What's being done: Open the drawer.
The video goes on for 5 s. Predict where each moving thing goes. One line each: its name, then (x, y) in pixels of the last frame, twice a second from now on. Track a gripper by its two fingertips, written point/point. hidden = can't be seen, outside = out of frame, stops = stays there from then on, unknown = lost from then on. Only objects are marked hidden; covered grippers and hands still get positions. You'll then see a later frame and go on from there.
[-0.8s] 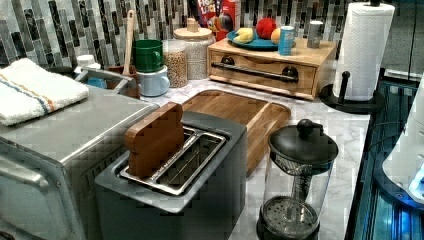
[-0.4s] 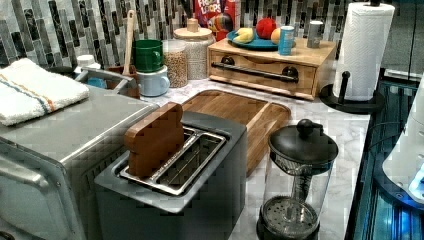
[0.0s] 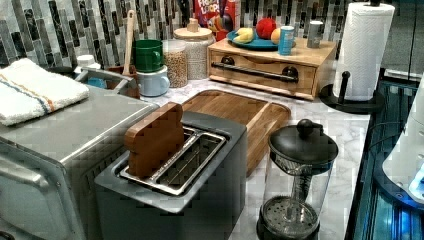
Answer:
black robot gripper: (186, 18)/(222, 17) (207, 43)/(232, 36) (229, 49)/(246, 38) (233, 47)/(249, 37) (230, 47)/(246, 38) (219, 55)/(235, 45) (223, 73)/(238, 62) (239, 87)/(255, 74) (238, 88)/(255, 76) (236, 90)/(256, 78) (228, 94)/(250, 83)

